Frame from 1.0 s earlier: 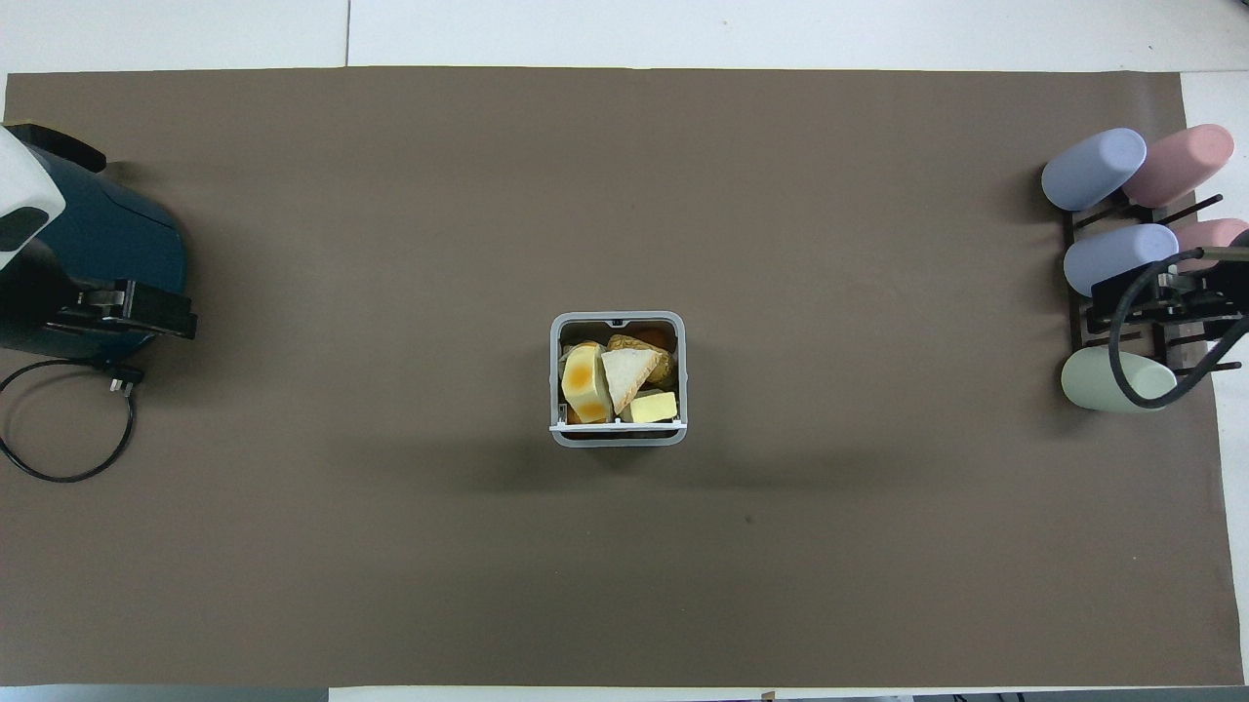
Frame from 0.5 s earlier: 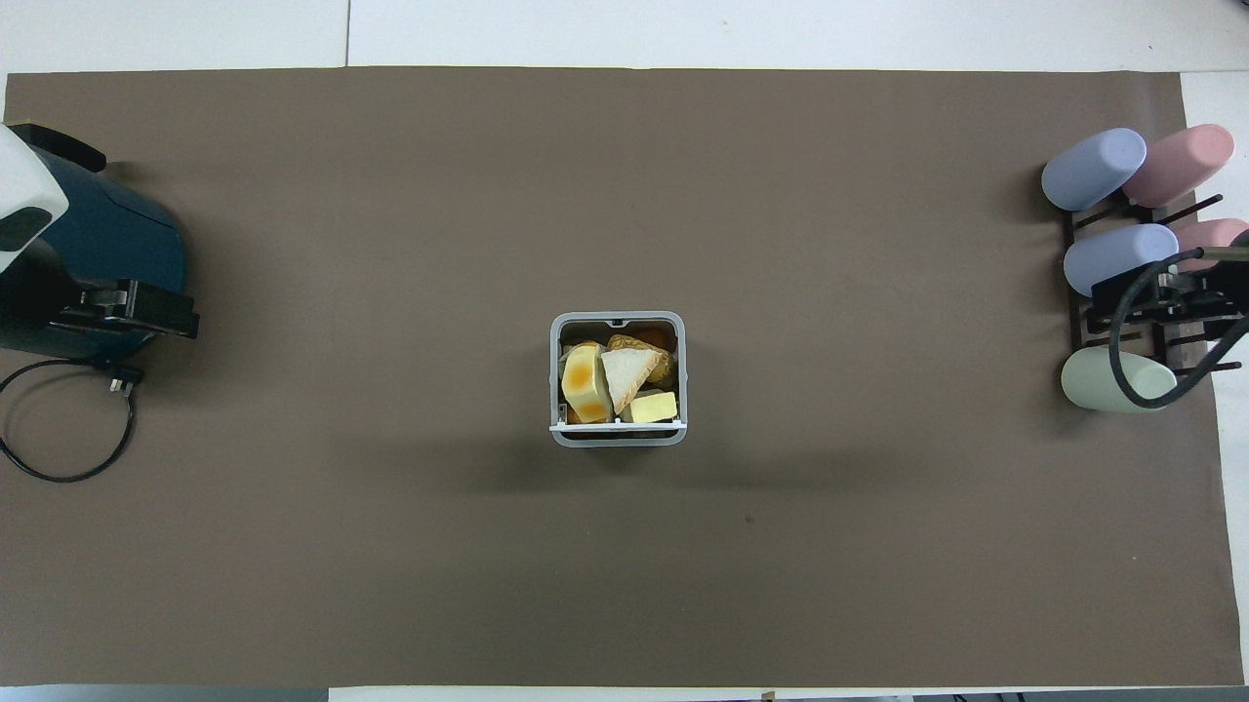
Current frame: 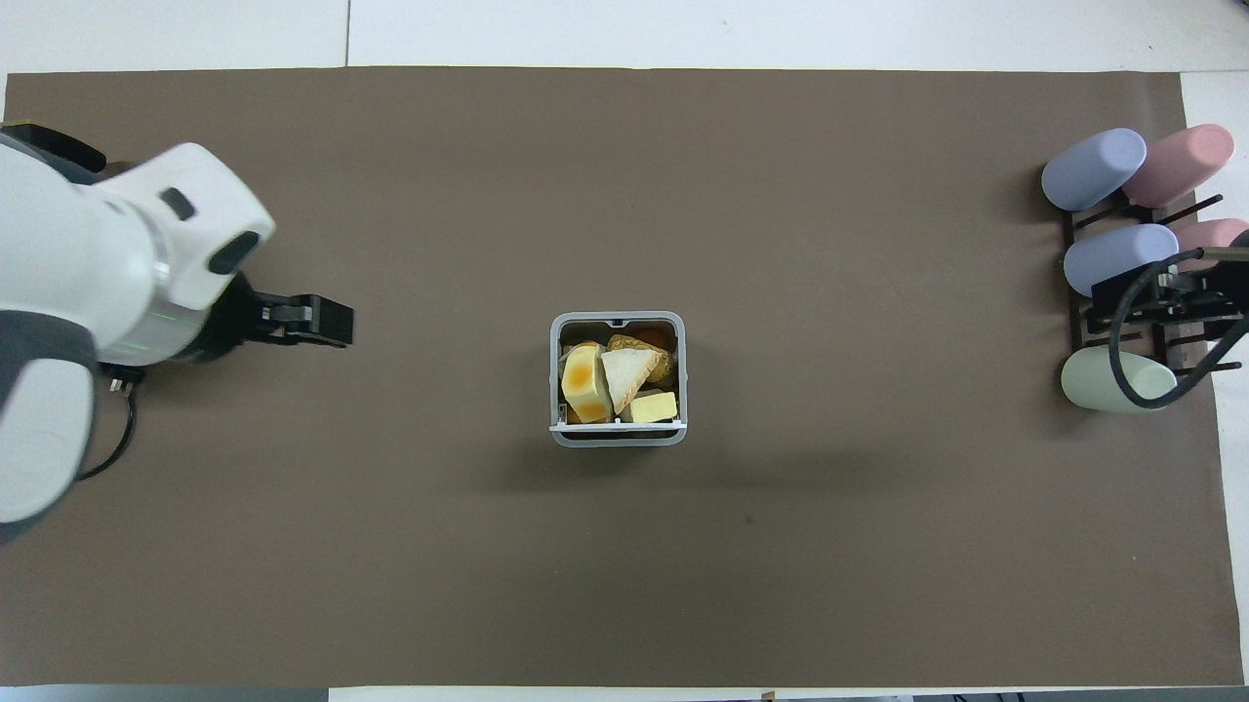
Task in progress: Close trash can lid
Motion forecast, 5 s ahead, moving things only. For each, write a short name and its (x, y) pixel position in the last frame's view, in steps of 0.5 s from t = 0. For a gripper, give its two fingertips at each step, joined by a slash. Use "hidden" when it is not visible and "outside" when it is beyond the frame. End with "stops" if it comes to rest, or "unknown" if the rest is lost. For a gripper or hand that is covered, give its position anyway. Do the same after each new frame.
white trash can lid: (617, 429) (617, 429) (617, 427) (618, 409) (619, 387) stops
robot's left gripper: (329, 328)/(232, 326) (521, 459)/(505, 456) (603, 457)/(602, 457) (593, 401)/(592, 401) (598, 366)/(597, 366) (603, 355)/(602, 356) (605, 344)/(604, 344) (606, 340)/(605, 341) (603, 340)/(602, 340) (502, 301)/(501, 301) (239, 297)/(217, 298)

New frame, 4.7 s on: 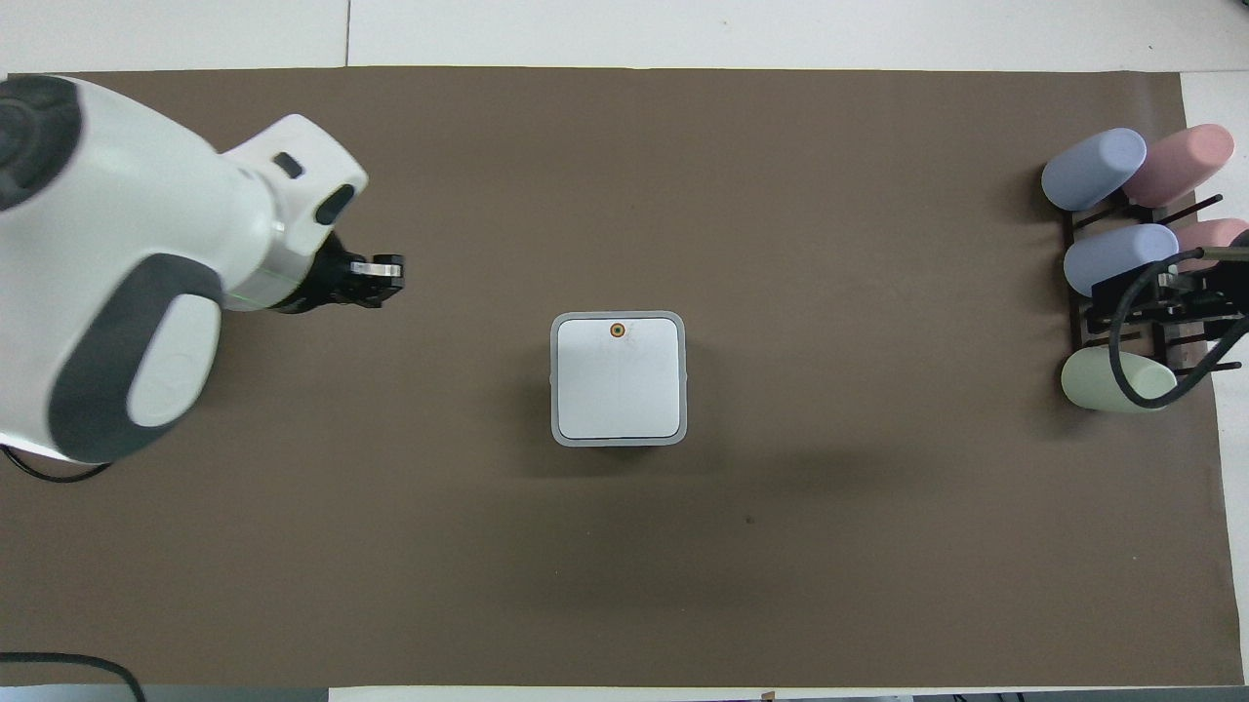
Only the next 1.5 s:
robot's left gripper: (367, 291)/(366, 292) (201, 317)/(141, 318) (165, 362)/(60, 354) (165, 344)/(59, 334)

